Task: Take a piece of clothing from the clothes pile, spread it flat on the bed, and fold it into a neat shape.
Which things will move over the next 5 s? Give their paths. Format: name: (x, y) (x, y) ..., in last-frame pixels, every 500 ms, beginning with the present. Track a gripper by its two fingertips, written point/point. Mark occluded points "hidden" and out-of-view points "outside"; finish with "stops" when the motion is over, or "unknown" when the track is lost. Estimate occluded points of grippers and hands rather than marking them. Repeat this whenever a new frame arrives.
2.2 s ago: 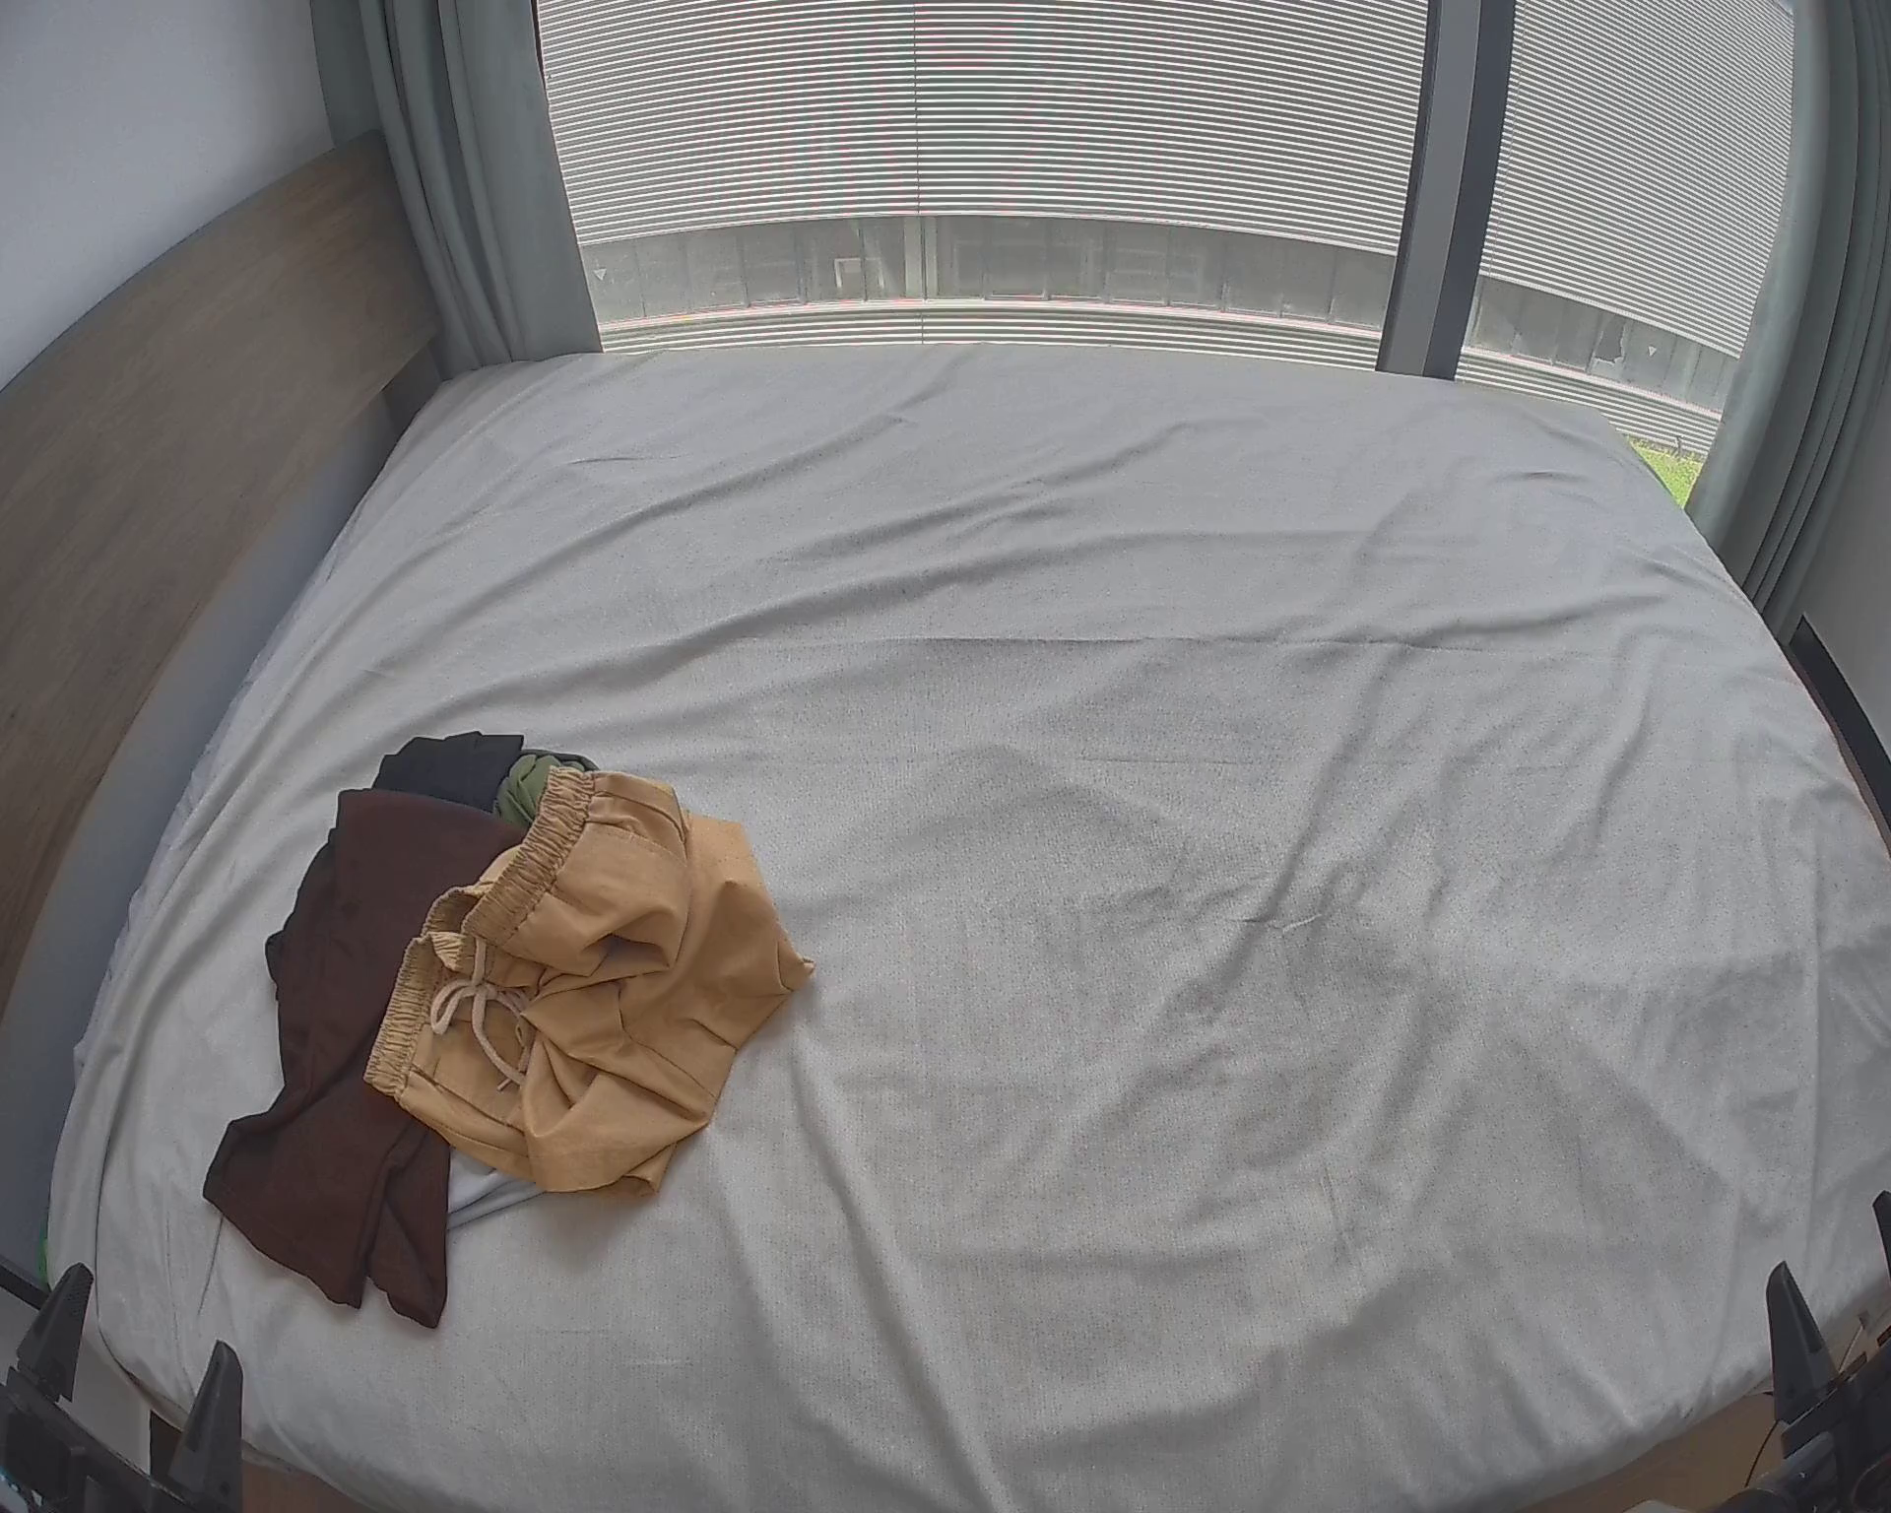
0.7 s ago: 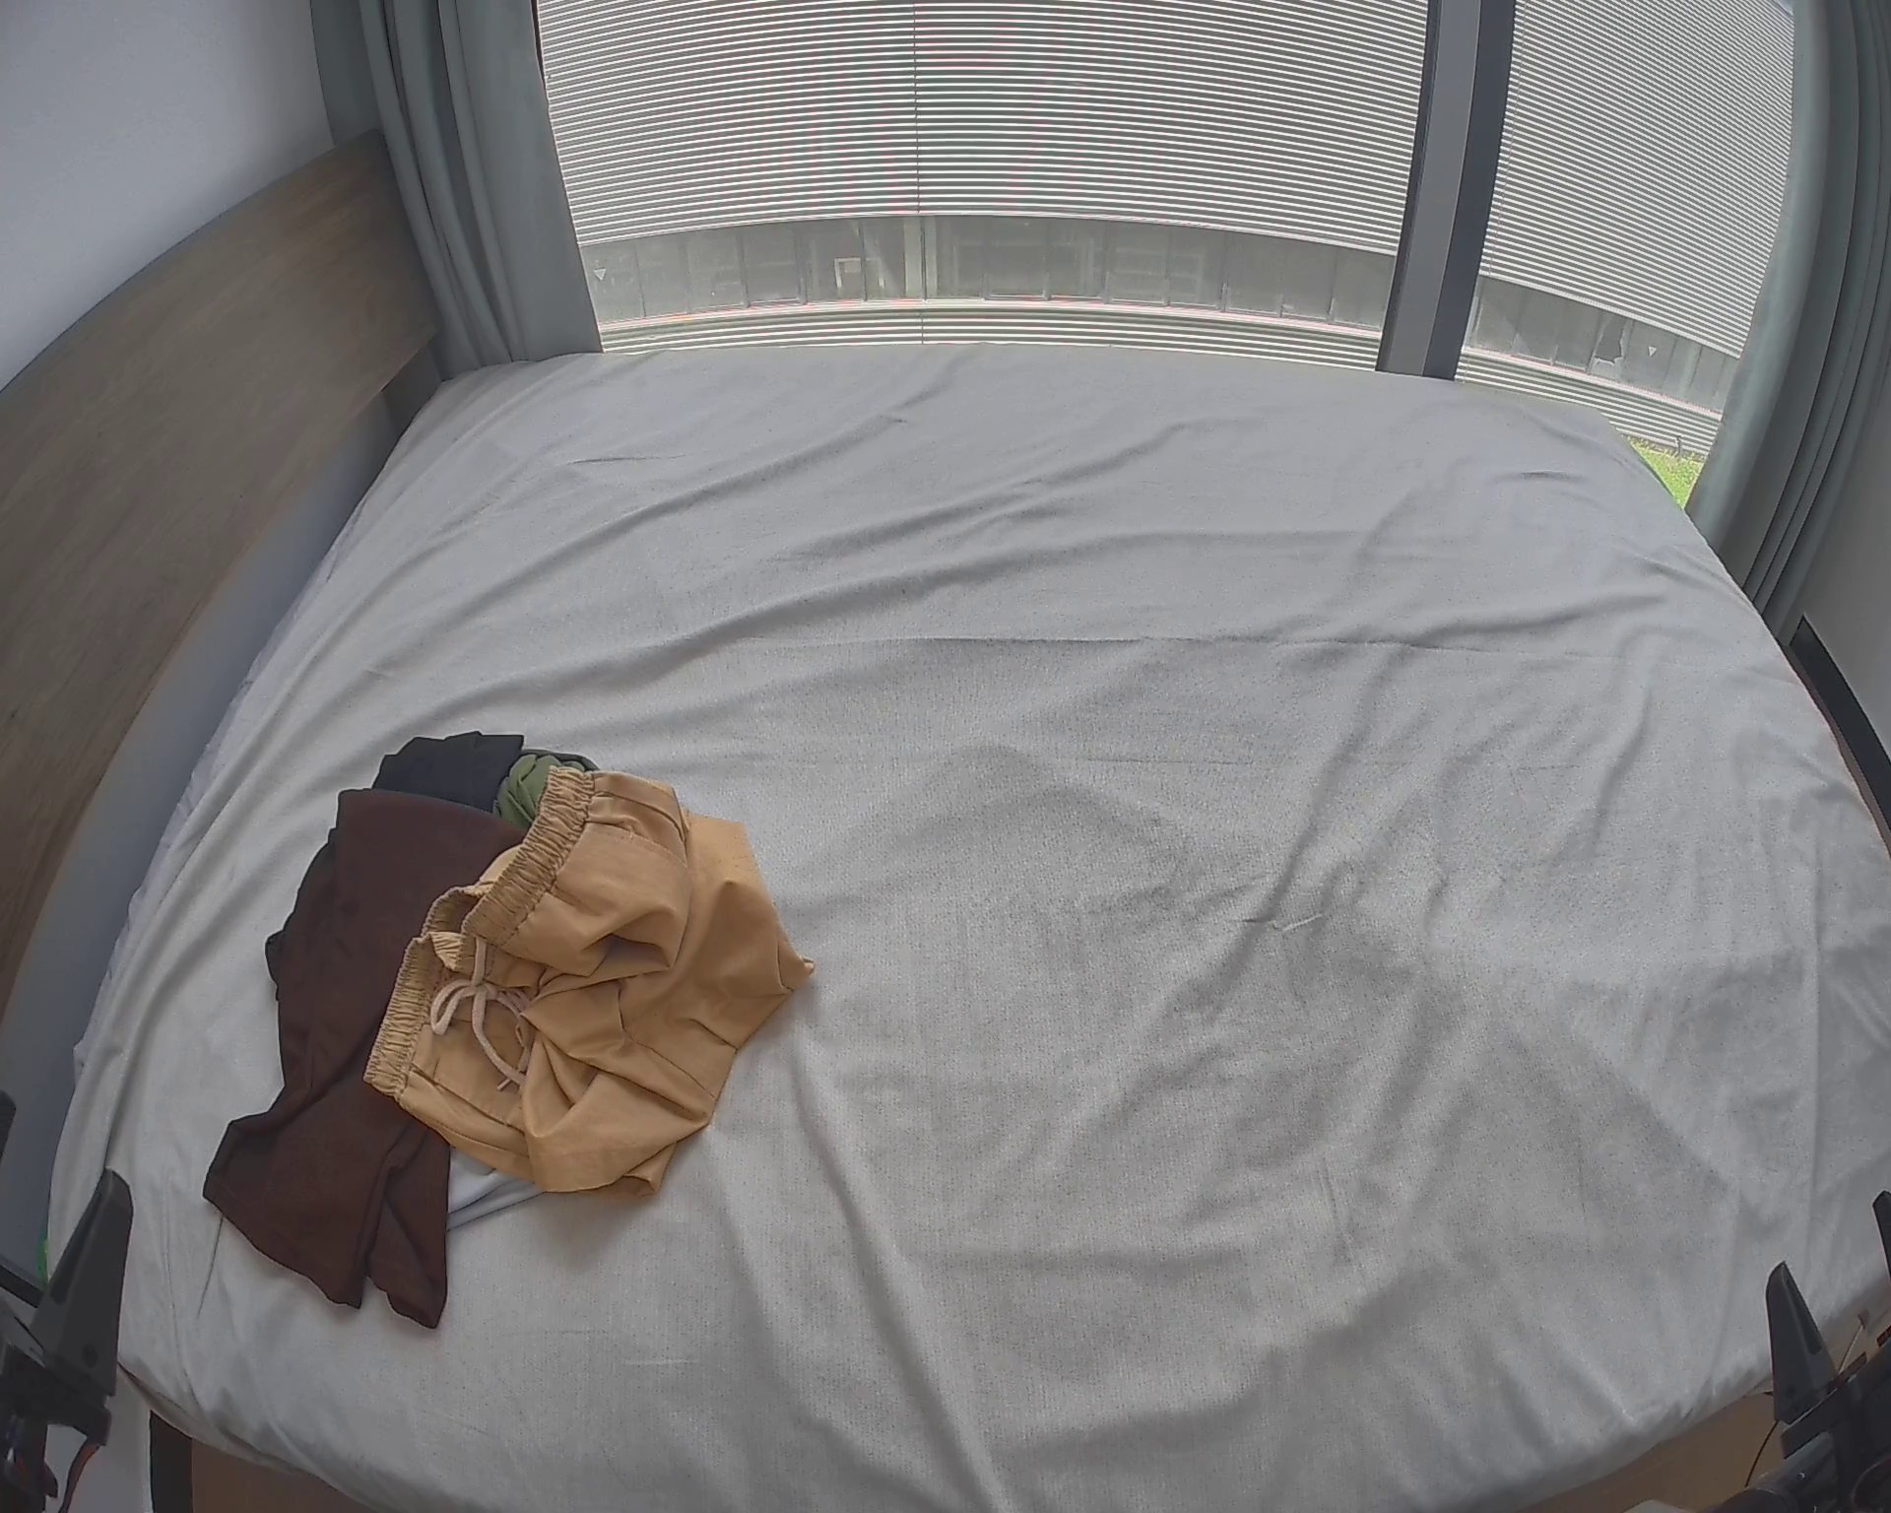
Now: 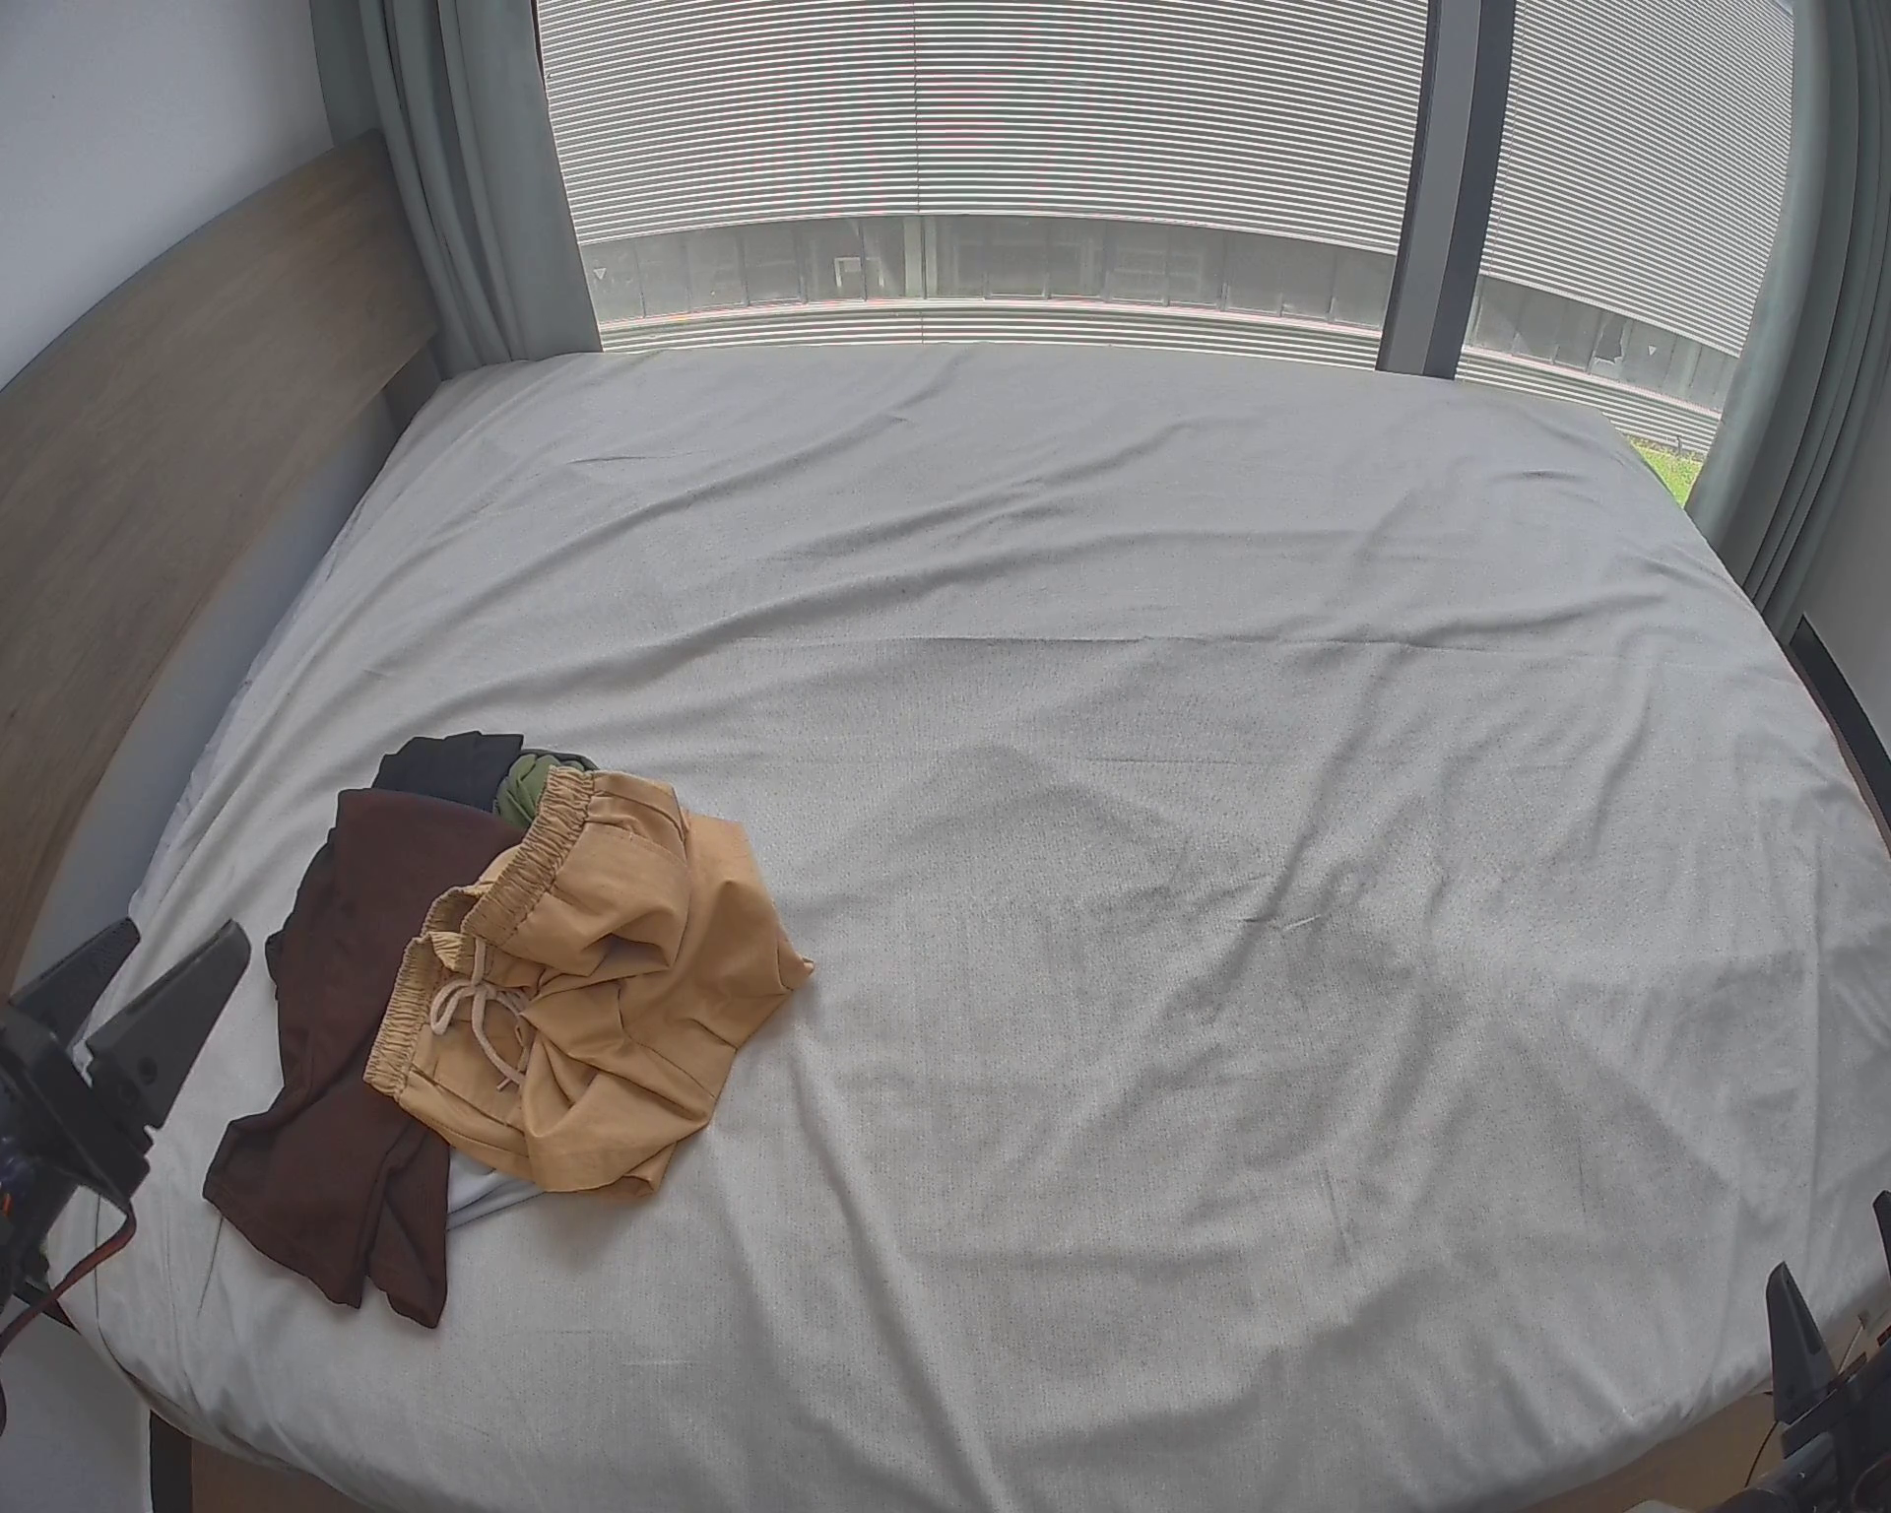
robot's left gripper: (127, 924)/(228, 934) (235, 882)/(348, 853) (304, 858)/(415, 822) (378, 858)/(486, 827) (431, 832)/(532, 798) (493, 814)/(585, 781) (538, 815)/(626, 784) (586, 830)/(673, 798) (626, 818)/(632, 816) (616, 790)/(622, 787) (622, 775)/(626, 770)

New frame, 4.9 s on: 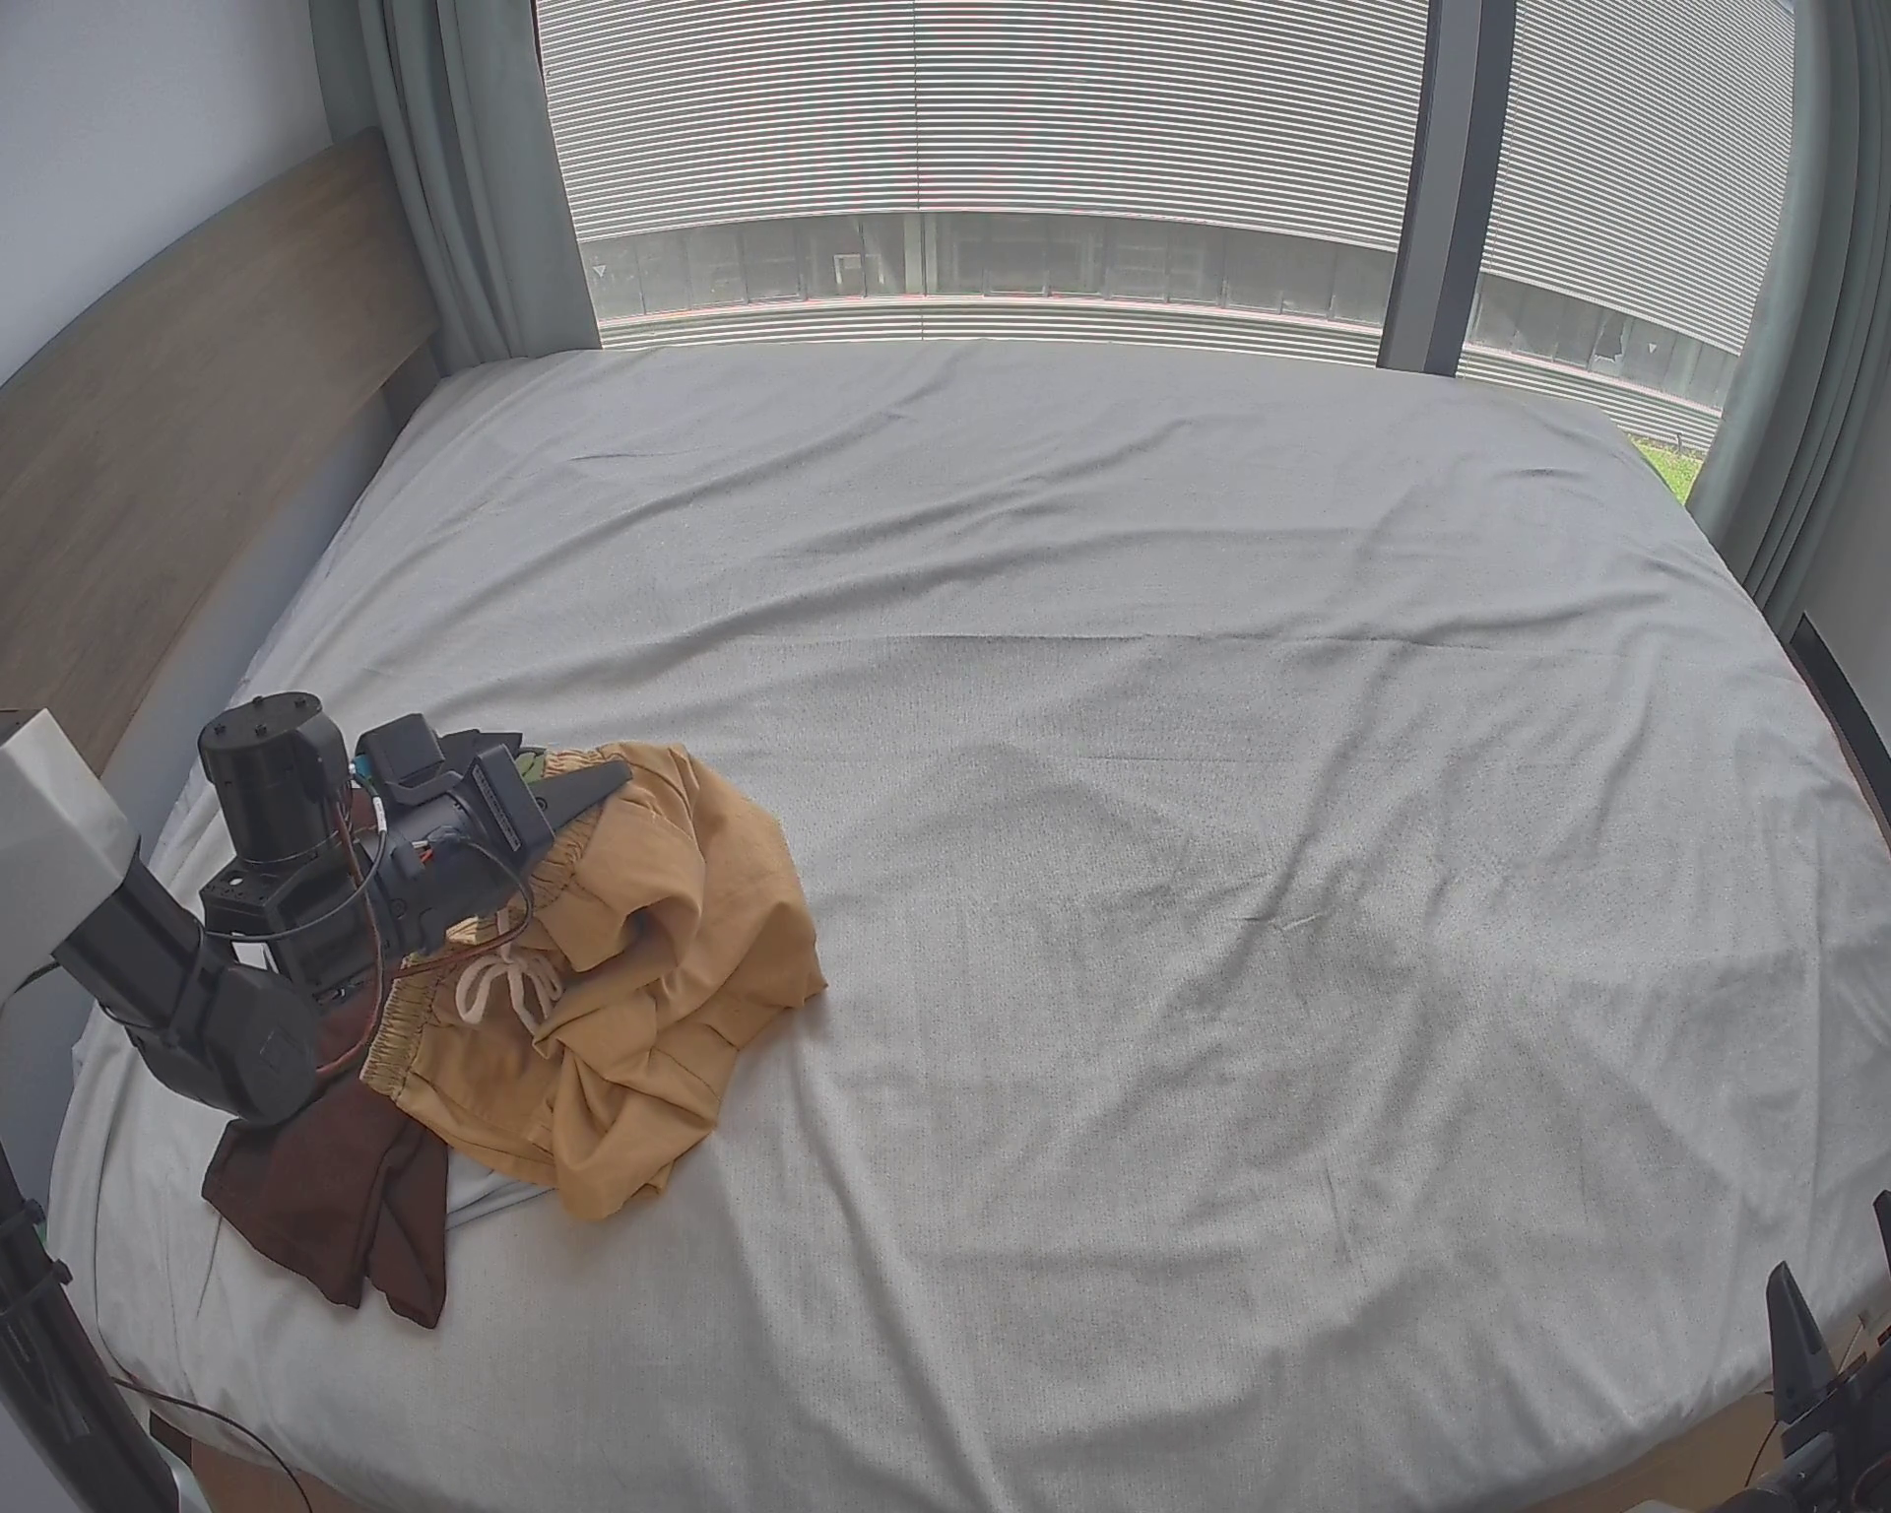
tan drawstring shorts: (600, 981) (620, 940) (643, 883) (697, 865) (779, 869) (857, 860) (927, 817) (994, 848) (943, 896) (900, 899) (866, 896)
robot's left gripper: (615, 772)/(619, 767) (605, 650)/(603, 640) (581, 542)/(576, 531) (649, 443)/(640, 429) (719, 441)/(710, 426) (801, 371)/(792, 355) (954, 243)/(943, 225) (967, 354)/(958, 339) (896, 537)/(891, 525) (830, 536)/(826, 524) (774, 461)/(768, 447)

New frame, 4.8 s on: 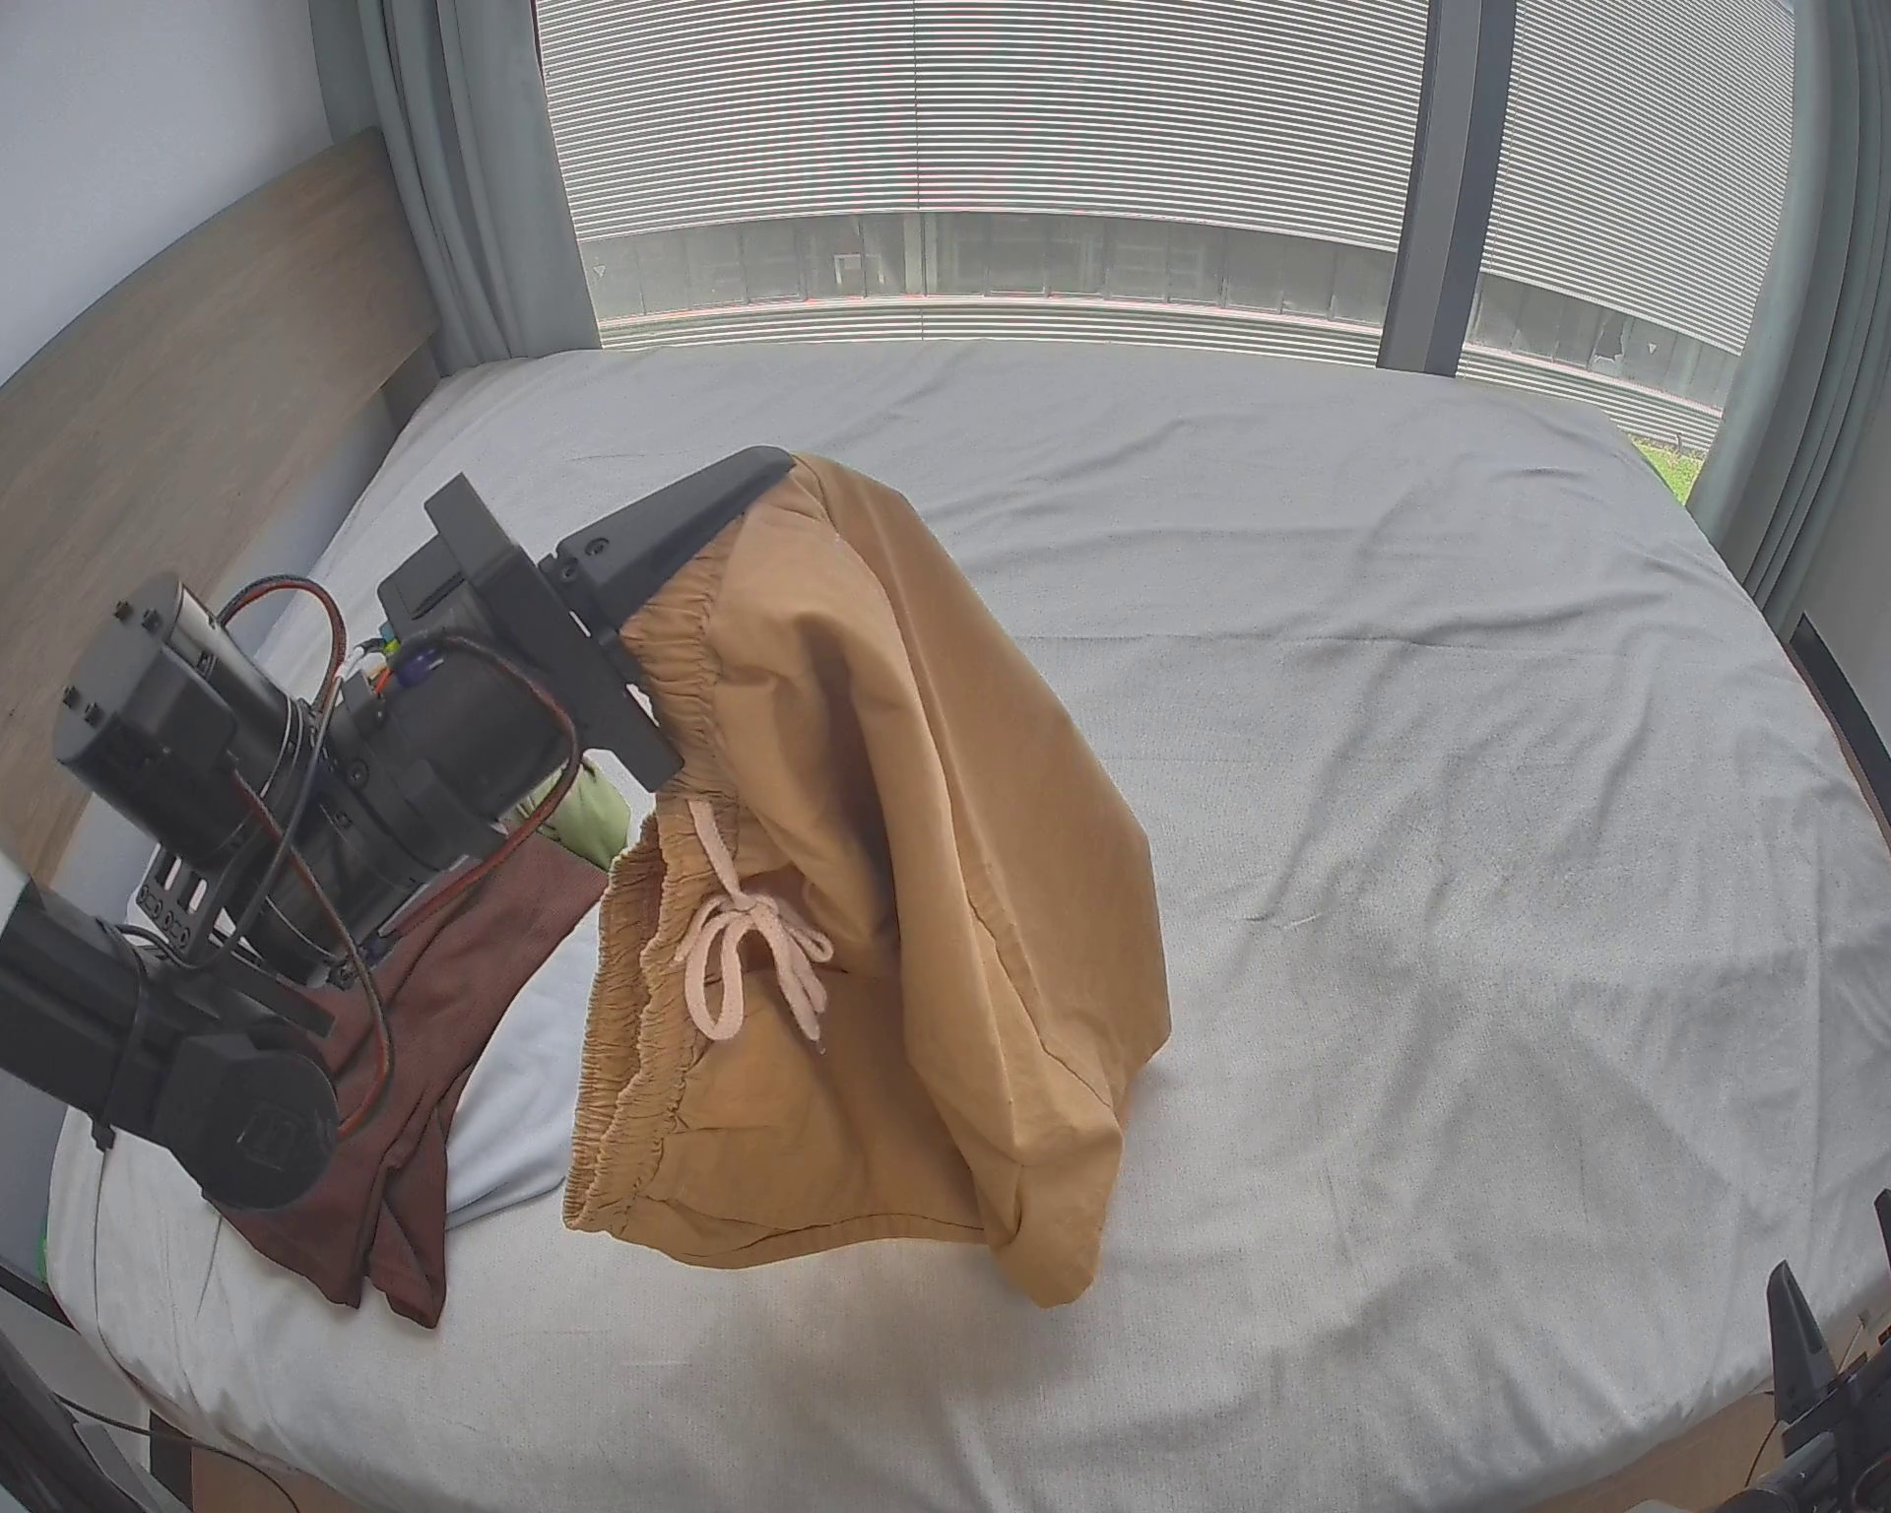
tan drawstring shorts: (872, 901) (859, 889) (857, 889) (857, 886) (843, 892) (836, 904) (836, 922) stops
robot's left gripper: (782, 470)/(776, 457) (771, 458)/(765, 444) (769, 456)/(763, 442) (768, 449)/(762, 435) (742, 459)/(737, 445) (731, 490)/(726, 478) (731, 525)/(727, 513) stops
robot's right gripper: (1787, 1257)/(1884, 1190) (1788, 1257)/(1884, 1191) (1883, 1168)/outside (1794, 990)/(1830, 968) (1447, 916)/(1516, 950) (1229, 954)/(1305, 1008) (1118, 1008)/(1198, 1069) (1070, 1037)/(1151, 1096) (1040, 1035)/(1120, 1097) (1006, 1044)/(1085, 1108) (1025, 1075)/(1063, 1107)

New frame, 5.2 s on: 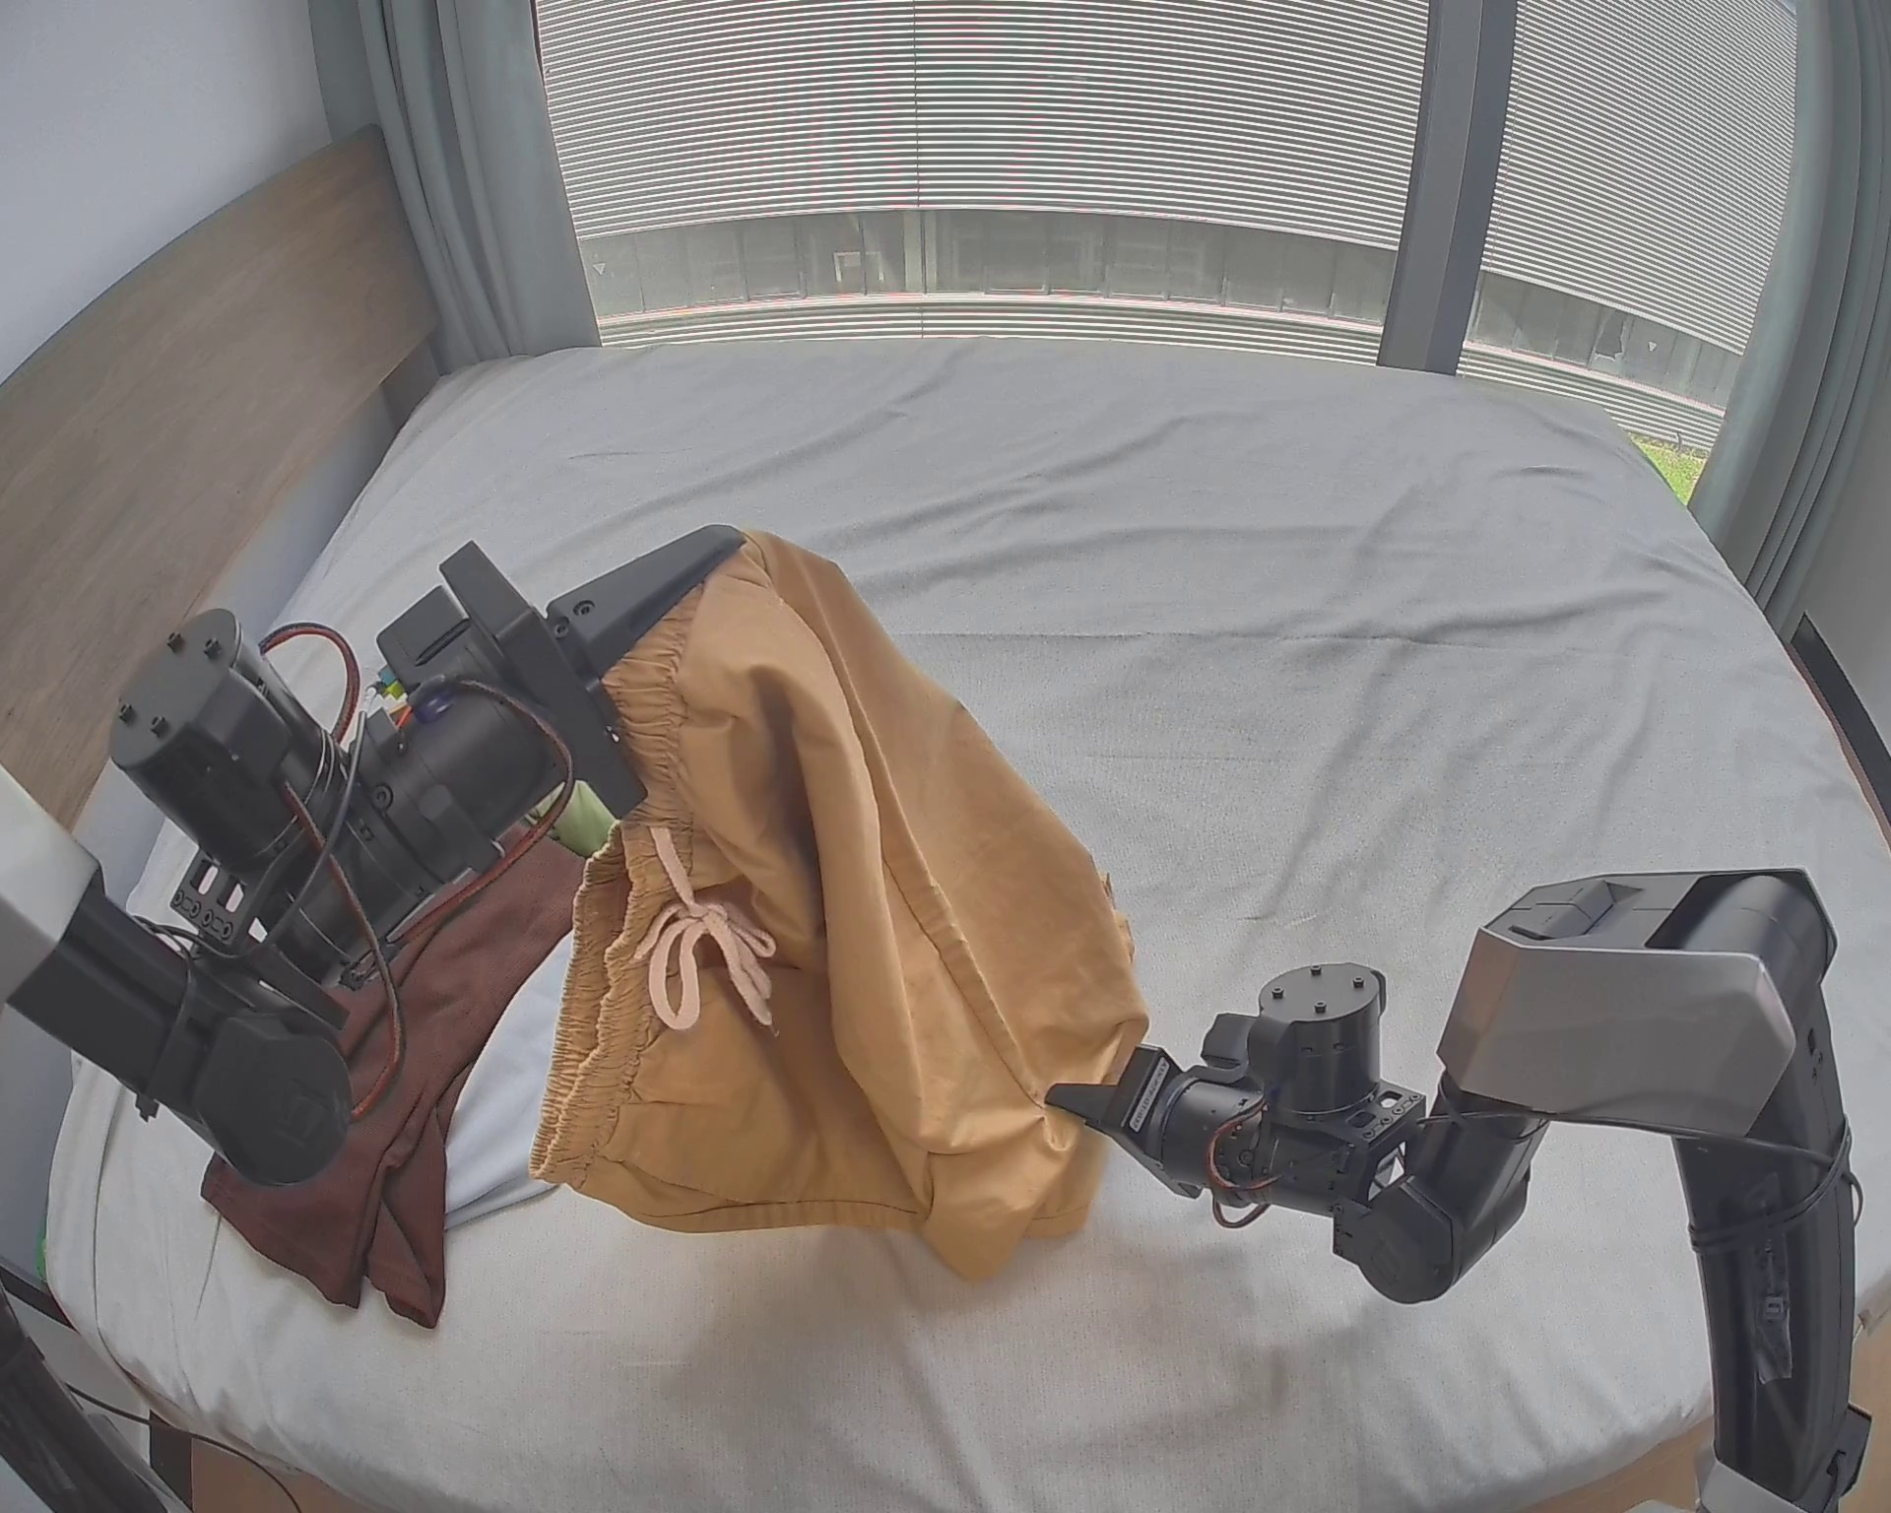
tan drawstring shorts: (833, 931) (839, 937) (861, 981) (867, 1004) (859, 1002) (851, 996) stops
robot's left gripper: (731, 547)/(727, 535) (729, 567)/(725, 555) (733, 664)/(731, 655) (749, 753)/(749, 745) (704, 728)/(704, 721) (691, 716)/(691, 707) stops
robot's right gripper: (1054, 1087)/(1059, 1091) (1125, 1082)/(1129, 1086) (1236, 1022)/(1241, 1025) (1211, 1014)/(1215, 1017) (1146, 1018)/(1221, 1063) (1125, 1028)/(1197, 1075) (1145, 1023)/(1199, 1071) (1198, 997)/(1240, 1049) (1171, 968)/(1213, 1016) (1143, 959)/(1182, 1011) (1120, 960)/(1160, 1009)

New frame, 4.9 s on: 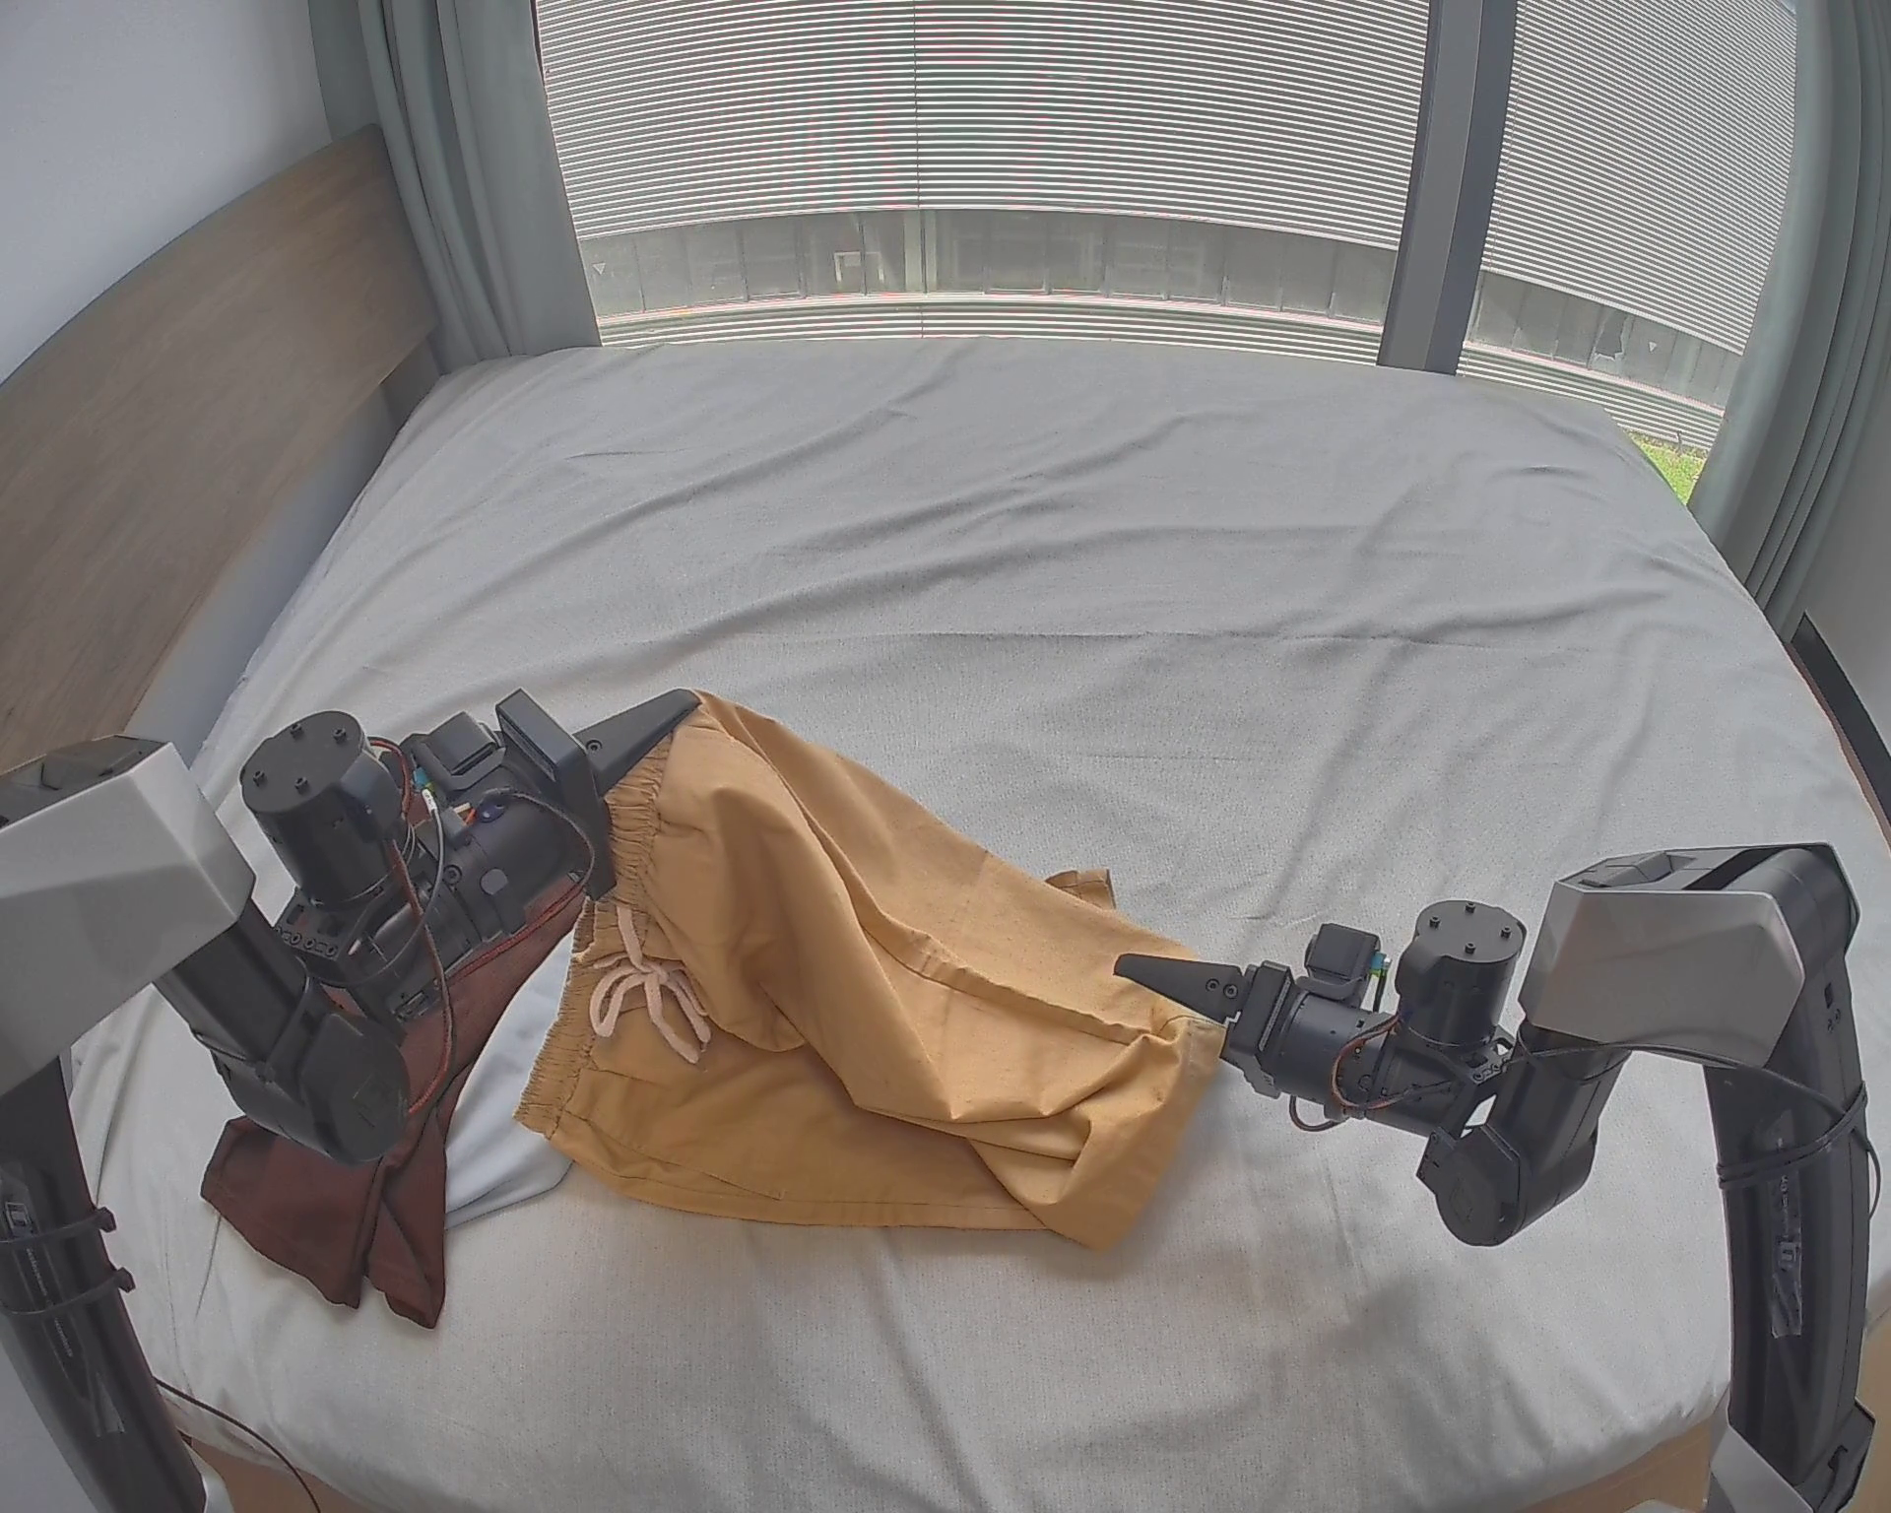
tan drawstring shorts: (848, 990) (848, 990) (851, 970) (854, 950) (862, 931) (887, 916) (899, 913) (927, 906) (960, 890) (974, 883) (984, 879)
robot's left gripper: (689, 707)/(688, 699) (689, 705)/(689, 697) (689, 704)/(688, 696) (681, 639)/(680, 631) (671, 573)/(670, 564) (674, 578)/(672, 569) (681, 588)/(679, 578) (682, 625)/(682, 617) (665, 649)/(665, 642) (667, 665)/(667, 658) (661, 696)/(662, 690)
robot's right gripper: (1124, 959)/(1164, 1009) (1117, 957)/(1158, 1006) (1137, 1001)/(1140, 1003) (1171, 975)/(1173, 976) (1241, 884)/(1243, 886) (1324, 807)/(1325, 809) (1351, 788)/(1351, 790) (1389, 737)/(1390, 740) (1443, 669)/(1443, 671) (1465, 650)/(1465, 653) (1482, 633)/(1482, 636)

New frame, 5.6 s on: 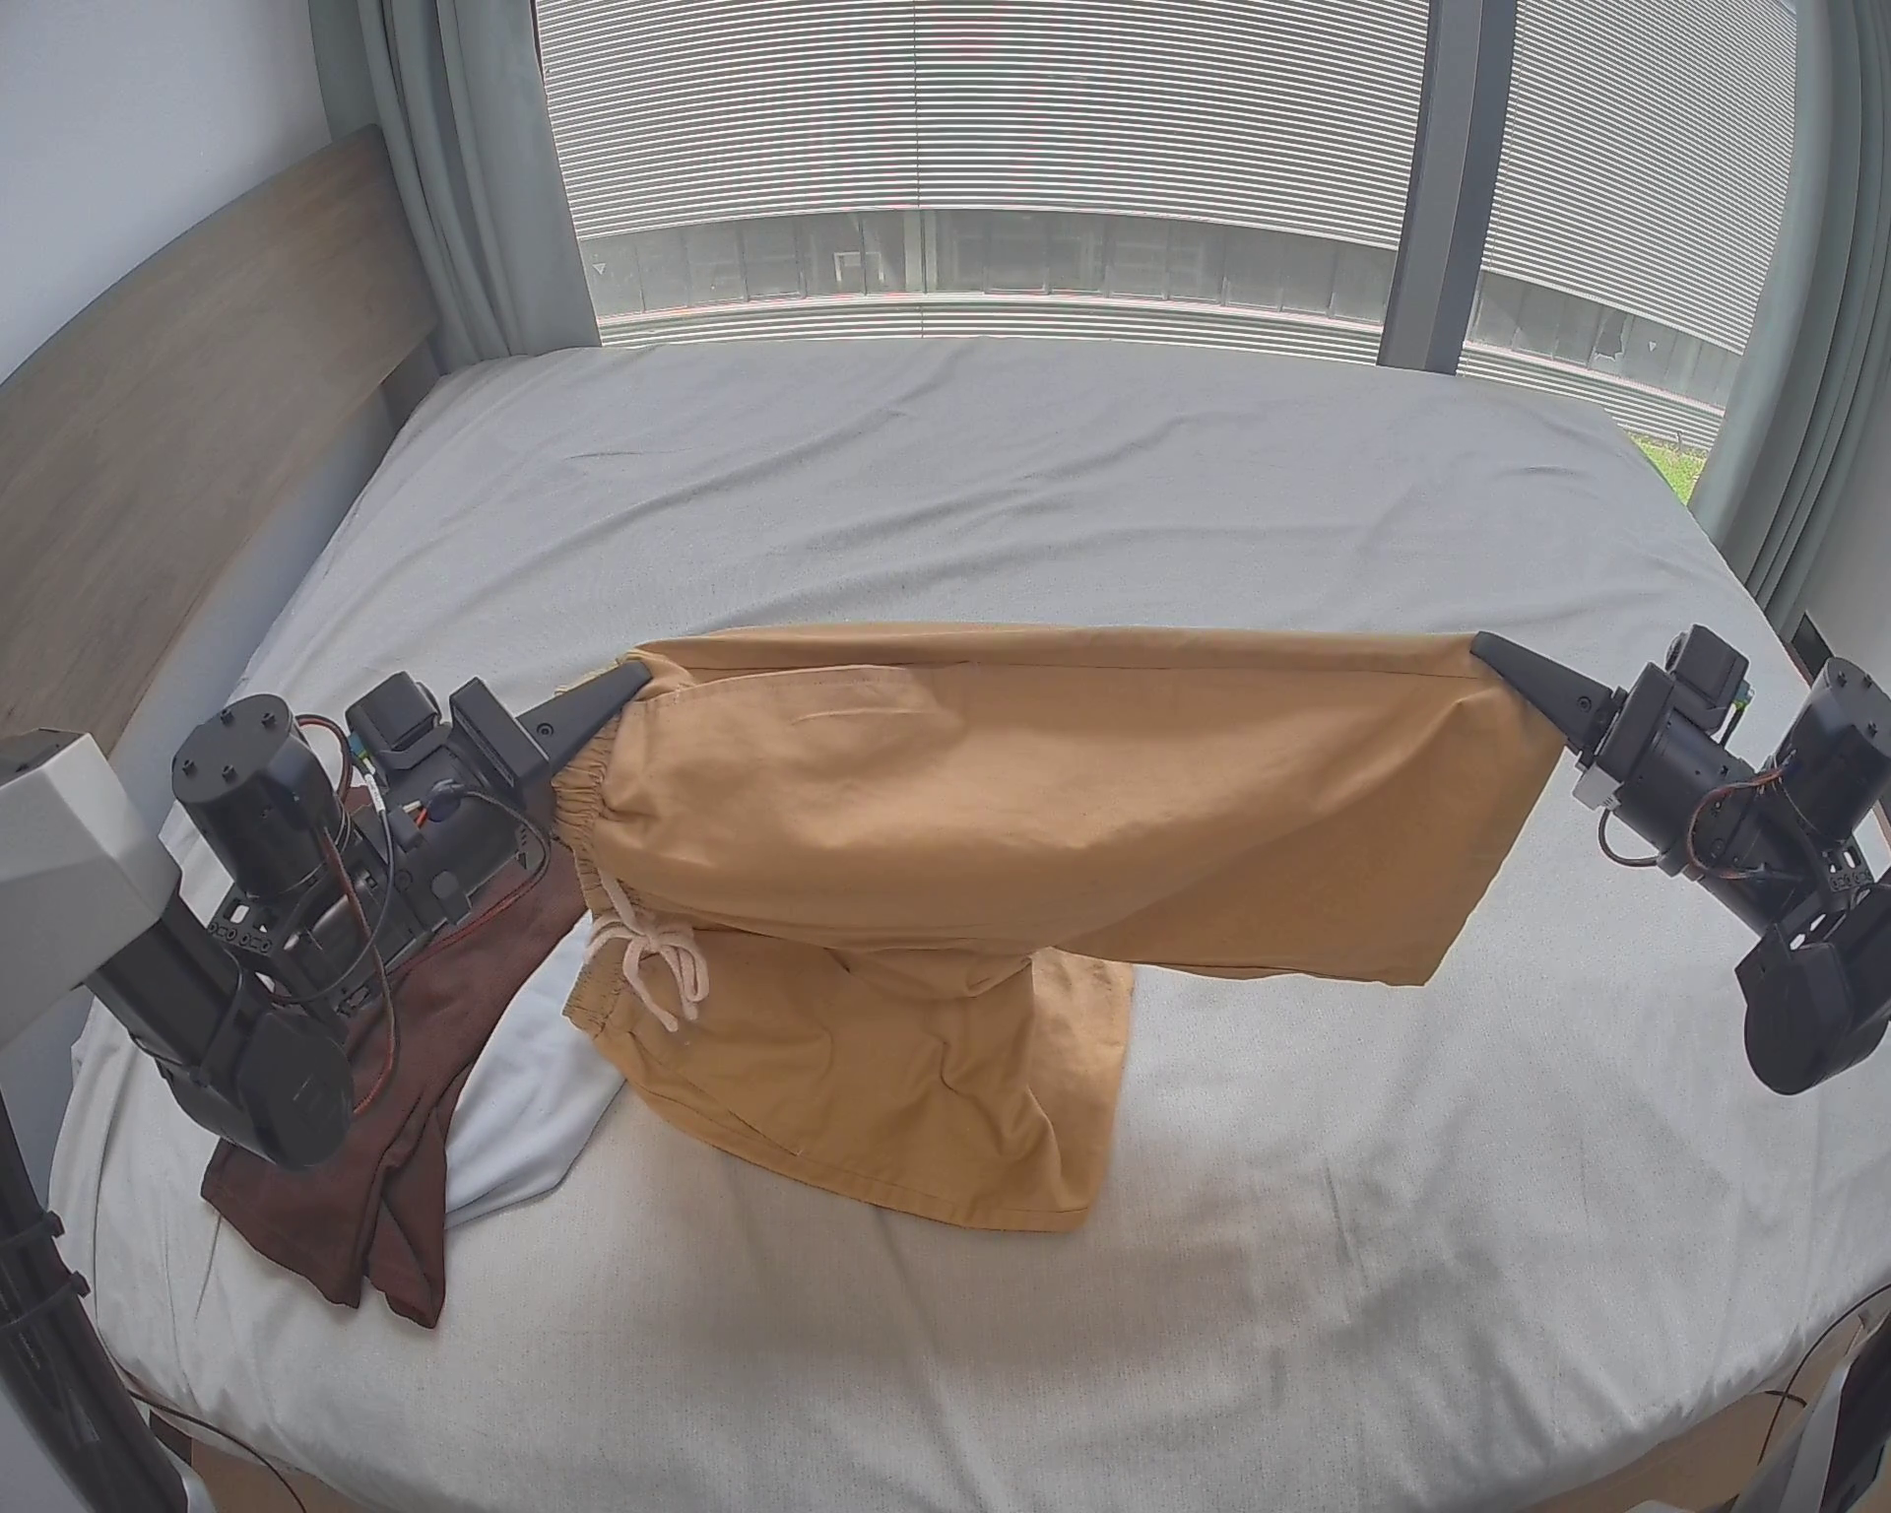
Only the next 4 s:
tan drawstring shorts: (996, 875) (976, 865) (955, 856) (945, 851) (931, 851) (919, 863) (906, 880) (894, 897) (887, 907)
robot's left gripper: (635, 677)/(636, 671) (619, 633)/(620, 627) (633, 594)/(635, 588) (660, 591)/(662, 586) (648, 575)/(650, 570) (647, 587)/(649, 582) (646, 606)/(664, 555) (640, 620)/(669, 538) (609, 689)/(655, 610)
robot's right gripper: (1485, 635)/(1485, 638) (1459, 626)/(1459, 628) (1396, 613)/(1397, 616) (1358, 614)/(1358, 617) (1318, 617)/(1319, 620) (1281, 620)/(1282, 622) (1279, 571)/(1291, 593) (1283, 595)/(1313, 644) (1253, 749)/(1292, 790)

